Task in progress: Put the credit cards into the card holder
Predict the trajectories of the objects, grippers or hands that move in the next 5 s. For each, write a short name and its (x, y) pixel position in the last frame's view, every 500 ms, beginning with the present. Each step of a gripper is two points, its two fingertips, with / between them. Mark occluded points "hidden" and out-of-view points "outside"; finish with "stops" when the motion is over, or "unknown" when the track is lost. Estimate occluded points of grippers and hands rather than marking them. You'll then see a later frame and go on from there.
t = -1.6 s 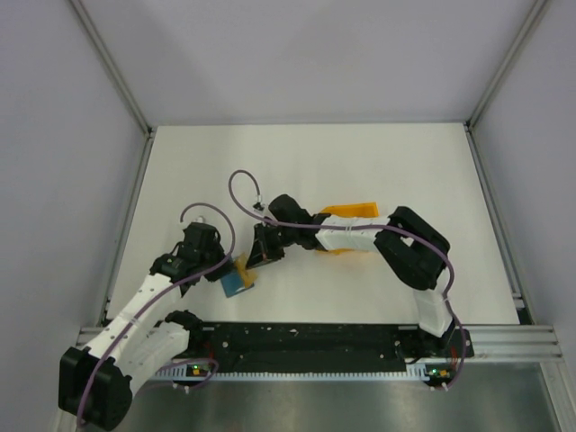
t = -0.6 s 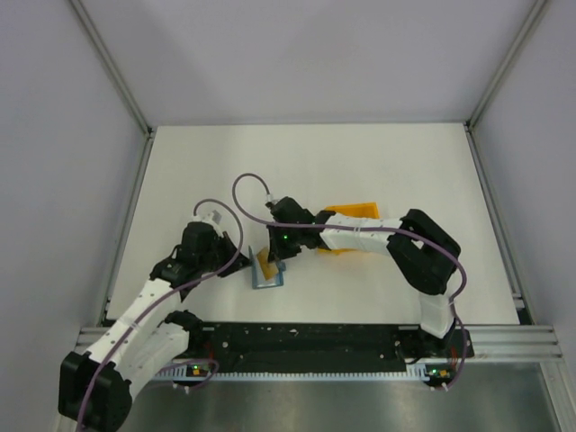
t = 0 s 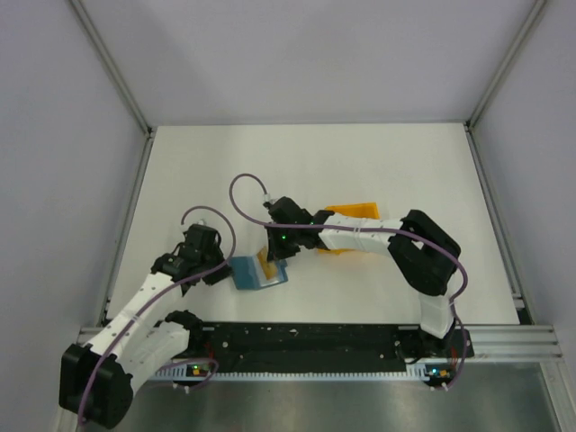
blue card holder: (258, 273) (260, 271) (262, 269) (266, 267) (271, 265) (274, 265) (274, 266) (274, 266) (274, 266) (280, 265) (283, 265)
gold credit card: (266, 263) (277, 257) (288, 250) (291, 246) (293, 241) (295, 244) (290, 252) (272, 258) (275, 258) (283, 252) (277, 250)
robot's left gripper: (231, 273)/(231, 273) (232, 277)/(232, 277) (235, 277)/(235, 277) (245, 272)/(245, 272) (248, 270)/(248, 270) (248, 270)/(248, 270) (247, 271)/(247, 271) (249, 270)/(249, 270) (249, 269)/(249, 269) (253, 265)/(253, 265) (257, 263)/(257, 263)
robot's right gripper: (269, 259)/(269, 259) (287, 246)/(287, 246) (289, 249)/(289, 249) (298, 244)/(298, 244) (297, 236)/(297, 236) (296, 244)/(296, 244) (294, 253)/(294, 253) (276, 252)/(276, 252) (275, 256)/(275, 256) (285, 249)/(285, 249) (279, 249)/(279, 249)

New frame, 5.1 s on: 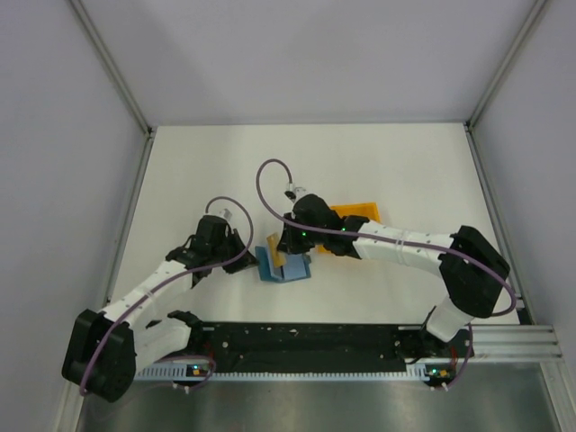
gold credit card: (275, 250) (279, 246) (284, 243) (293, 240) (296, 245) (296, 252) (296, 254) (283, 262) (282, 251) (294, 250) (294, 257)
robot's left gripper: (258, 262)/(258, 262) (258, 262)/(258, 262) (258, 262)/(258, 262) (258, 262)/(258, 262) (249, 270)/(249, 270) stops
robot's right gripper: (278, 247)/(278, 247) (280, 242)/(280, 242) (284, 243)/(284, 243) (293, 238)/(293, 238) (299, 243)/(299, 243) (298, 248)/(298, 248) (299, 250)/(299, 250) (284, 258)/(284, 258) (280, 248)/(280, 248) (297, 246)/(297, 246) (300, 255)/(300, 255)

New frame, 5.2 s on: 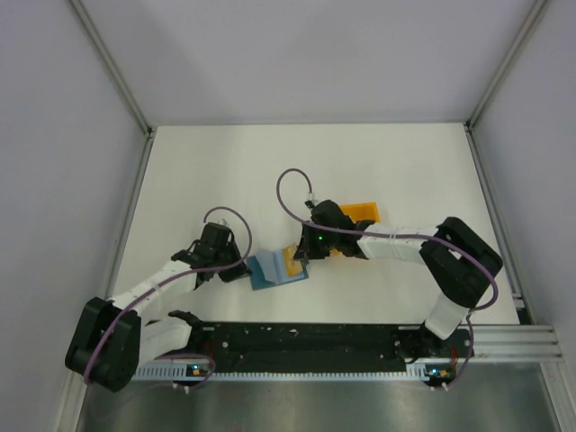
gold credit card: (292, 260) (285, 261) (279, 265) (278, 266) (275, 269) (273, 271) (271, 273) (268, 273) stops
robot's right gripper: (295, 257)/(295, 257) (288, 256)/(288, 256) (282, 262)/(282, 262) (282, 264)/(282, 264) (278, 267)/(278, 267) (272, 271)/(273, 271) (270, 271)/(279, 272) (264, 278)/(270, 278) (267, 280)/(268, 280) (270, 259)/(277, 258) (302, 224)/(314, 223)

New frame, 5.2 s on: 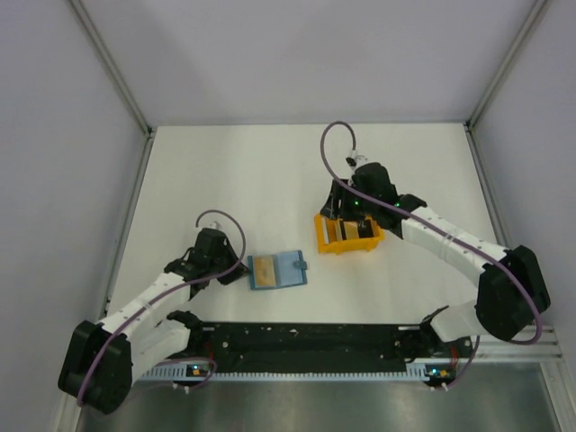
yellow plastic bin: (348, 228) (347, 228) (345, 229) (343, 229) (340, 230) (335, 230) (331, 230) (331, 230) (330, 229) stops
silver credit card: (325, 230) (323, 231) (321, 232) (319, 232) (316, 232) (311, 232) (307, 232) stops
robot's right gripper: (321, 212)/(335, 212) (317, 234)/(332, 235) (313, 234)/(325, 234) (313, 232)/(321, 232) (317, 230)/(319, 230) (321, 230)/(322, 230) (317, 230)/(327, 230) (304, 234)/(316, 236) (304, 234)/(308, 234) stops

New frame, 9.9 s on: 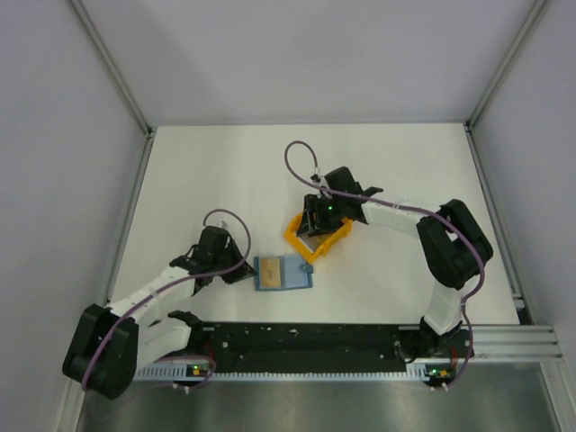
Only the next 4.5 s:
blue card holder: (284, 273) (284, 273) (284, 273) (284, 273) (284, 274) (283, 276) (283, 279) (282, 282) (282, 284) (282, 287)
yellow plastic bin: (319, 231) (319, 231) (318, 231) (317, 232) (317, 233) (316, 235) (314, 237) (311, 240) (309, 243) (306, 246)
silver credit card: (304, 243) (304, 243) (304, 243) (305, 244) (305, 245) (304, 245) (303, 246) (301, 248) (299, 251) (297, 254)
robot's right gripper: (298, 234)/(308, 235) (298, 236)/(304, 236) (297, 236)/(303, 236) (294, 241)/(303, 240) (293, 242)/(302, 241) (295, 240)/(300, 240) (295, 240)/(298, 240) (292, 240)/(294, 240) stops

